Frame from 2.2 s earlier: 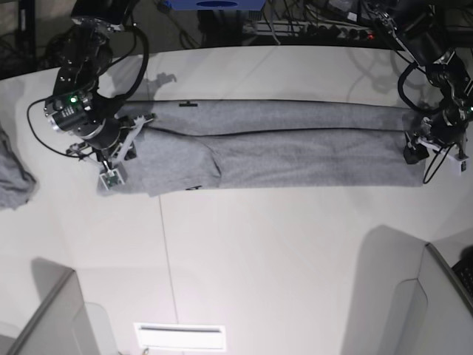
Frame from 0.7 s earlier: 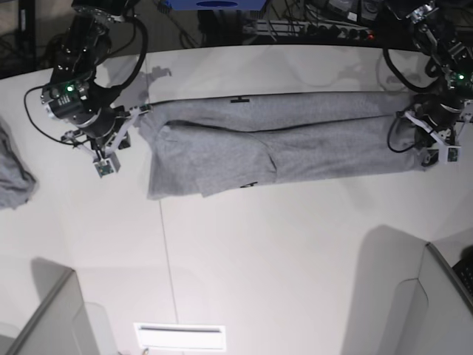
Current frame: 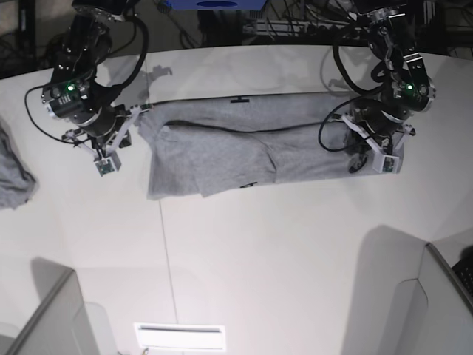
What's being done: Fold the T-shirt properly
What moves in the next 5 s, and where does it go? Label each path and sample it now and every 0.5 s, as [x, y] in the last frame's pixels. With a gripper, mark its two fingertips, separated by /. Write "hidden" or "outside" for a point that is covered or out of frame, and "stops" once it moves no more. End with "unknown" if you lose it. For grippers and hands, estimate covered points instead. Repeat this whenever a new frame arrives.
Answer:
grey T-shirt with black lettering: [273, 141] [268, 141] stops
robot's left gripper: [352, 150]/[348, 150] [327, 150]/[324, 149] [320, 155]/[317, 154] [305, 157]/[301, 157] [304, 148]/[300, 147] [303, 152]/[300, 151] [306, 155]/[277, 152] [278, 153]/[248, 145] [413, 117]/[413, 117] [443, 106]/[443, 106] [426, 105]/[426, 105]
robot's right gripper: [127, 149]/[127, 149] [127, 148]/[127, 148] [128, 148]/[128, 148] [128, 148]/[128, 148] [130, 147]/[129, 147] [130, 145]/[130, 146] [130, 146]/[130, 146] [128, 151]/[128, 151] [137, 161]/[106, 157] [149, 168]/[128, 160] [191, 158]/[169, 156]

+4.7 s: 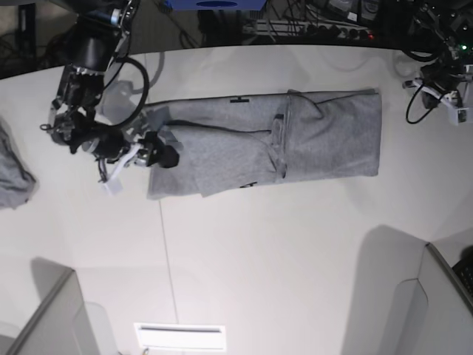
grey T-shirt with black lettering: [264, 141] [265, 141] [267, 141] [253, 142] [269, 143] [286, 144] [299, 144] stops
robot's left gripper: [427, 106]/[427, 106] [426, 106]/[426, 106] [420, 110]/[420, 110] [385, 133]/[385, 133] [341, 145]/[341, 145] [347, 138]/[347, 138] [350, 133]/[350, 133] [355, 123]/[355, 123] [399, 93]/[399, 93] [416, 91]/[416, 91] [416, 92]/[416, 92]
robot's right gripper: [171, 166]/[148, 162] [200, 153]/[180, 152] [194, 154]/[189, 153] [176, 161]/[174, 161] [187, 170]/[184, 171] [252, 158]/[249, 159] [304, 171]/[302, 172] [324, 150]/[322, 151] [311, 170]/[308, 171] [306, 160]/[304, 161] [322, 155]/[297, 165]

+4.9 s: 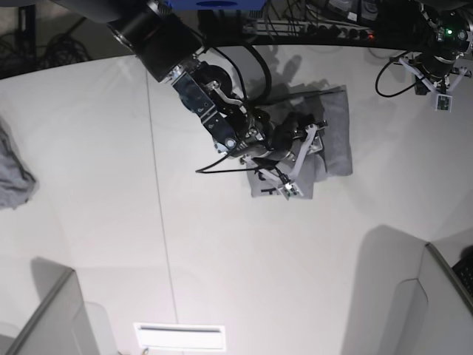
robot's left gripper: [416, 92]/[416, 92] [448, 91]/[448, 91] [451, 87]/[451, 87] [465, 81]/[464, 81] [465, 81]/[464, 81] [465, 81]/[465, 81] [465, 86]/[464, 86] [460, 89]/[460, 89] [430, 111]/[417, 112] [400, 124]/[372, 126] [381, 132]/[355, 135]
robot's right gripper: [319, 154]/[293, 162] [352, 127]/[330, 142] [378, 119]/[357, 142] [284, 176]/[284, 176] [306, 177]/[306, 177] [332, 177]/[332, 177] [296, 143]/[295, 143] [347, 112]/[347, 113] [248, 146]/[248, 146] [227, 133]/[227, 133] [227, 134]/[227, 134]

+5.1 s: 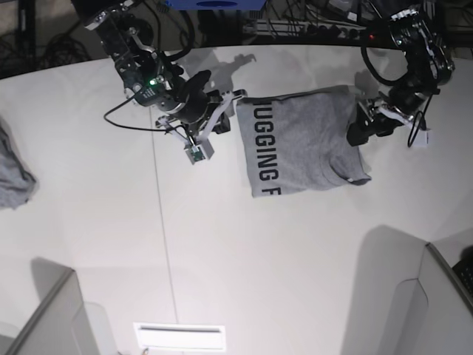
grey T-shirt with black lettering: [304, 142] [304, 142] [310, 140] [297, 135] [285, 136] [265, 134] [244, 130] [238, 134] [237, 137] [239, 139] [241, 140]
robot's left gripper: [376, 136]/[351, 143] [348, 148]/[327, 159] [344, 141]/[340, 142] [329, 151]/[325, 150] [302, 169]/[300, 165] [263, 170]/[262, 165] [231, 163]/[232, 158] [232, 172]/[231, 167] [230, 173]/[230, 169] [236, 199]/[234, 172] [229, 259]/[221, 221]
robot's right gripper: [227, 134]/[227, 134] [227, 134]/[227, 134] [226, 135]/[226, 136] [186, 139]/[185, 139] [128, 123]/[128, 123] [113, 101]/[113, 101] [113, 101]/[113, 100] [104, 94]/[103, 94] [104, 99]/[104, 99] [104, 101]/[104, 101] [120, 106]/[120, 105]

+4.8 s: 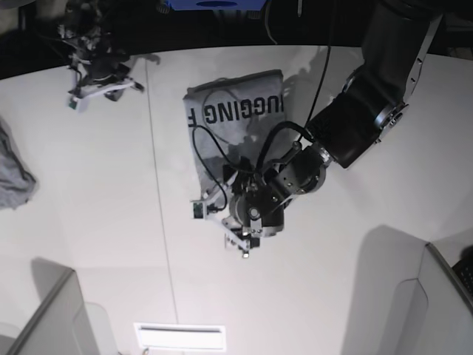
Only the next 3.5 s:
robot's left gripper: [233, 224]/[231, 188] [276, 242]/[270, 232] [344, 169]/[344, 169] [345, 80]/[345, 80] [314, 4]/[314, 4] outside outside outside
robot's right gripper: [113, 102]/[112, 102] [108, 112]/[108, 112] [94, 108]/[94, 108] [83, 55]/[83, 55] outside outside outside outside

